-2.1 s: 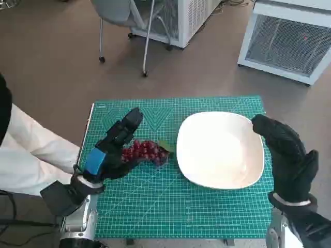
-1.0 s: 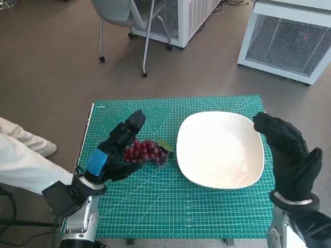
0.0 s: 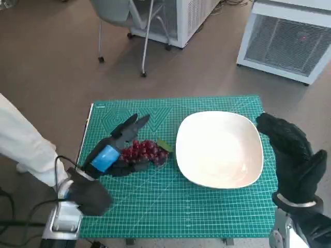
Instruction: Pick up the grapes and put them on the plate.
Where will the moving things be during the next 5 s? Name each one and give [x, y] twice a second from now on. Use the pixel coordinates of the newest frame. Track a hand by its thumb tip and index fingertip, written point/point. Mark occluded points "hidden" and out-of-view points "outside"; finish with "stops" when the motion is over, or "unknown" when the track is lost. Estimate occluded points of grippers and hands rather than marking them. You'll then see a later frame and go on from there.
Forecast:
left robot hand: [148, 164]/[149, 116] [148, 169]/[155, 123] [149, 172]/[159, 129] [149, 169]/[157, 131] [150, 167]/[156, 133] [150, 165]/[155, 134] [149, 165]/[155, 134] [149, 164]/[155, 133] [148, 163]/[155, 134] [147, 162]/[155, 136] [147, 162]/[155, 137]
human hand: outside outside [12, 87]/[23, 93] [14, 88]/[24, 94] [17, 89]/[26, 95] [19, 91]/[27, 95] [20, 93]/[28, 97] stops

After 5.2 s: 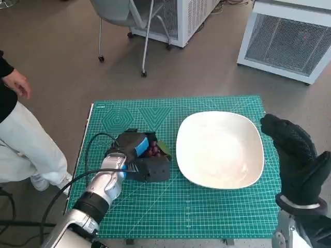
bunch of red grapes: [145, 152] [144, 151] [142, 145] [140, 134] [143, 129] [153, 131] [180, 133] [208, 135] [229, 136] [224, 134] [218, 143]
left robot hand: [146, 161]/[155, 138] [145, 160]/[154, 137] [144, 155]/[153, 132] [141, 145]/[153, 121] [143, 139]/[156, 115] [153, 141]/[164, 116] [180, 143]/[195, 119] [208, 144]/[226, 121] [230, 146]/[251, 122] [228, 147]/[253, 119] [229, 145]/[248, 114]
right robot hand: [328, 152]/[263, 118] [328, 152]/[264, 118] [328, 152]/[264, 118] [328, 150]/[263, 116] [328, 148]/[263, 114] [328, 148]/[263, 114] [329, 153]/[266, 115] [330, 157]/[269, 117] [330, 161]/[272, 118] stops

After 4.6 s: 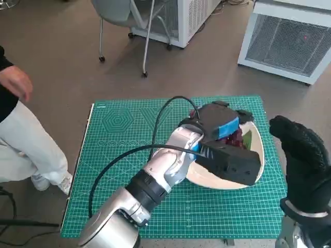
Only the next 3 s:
bunch of red grapes: [222, 133] [217, 145] [215, 150] stops
left robot hand: [228, 147]/[253, 118] [229, 145]/[247, 113] [227, 138]/[239, 104] [209, 128]/[216, 89] [168, 123]/[169, 82] [137, 135]/[136, 90] [131, 141]/[128, 93]
right robot hand: [330, 163]/[272, 120] [330, 162]/[270, 120] [330, 159]/[267, 119] [330, 156]/[264, 118] [330, 153]/[263, 115] [327, 152]/[261, 114] [322, 151]/[258, 115]

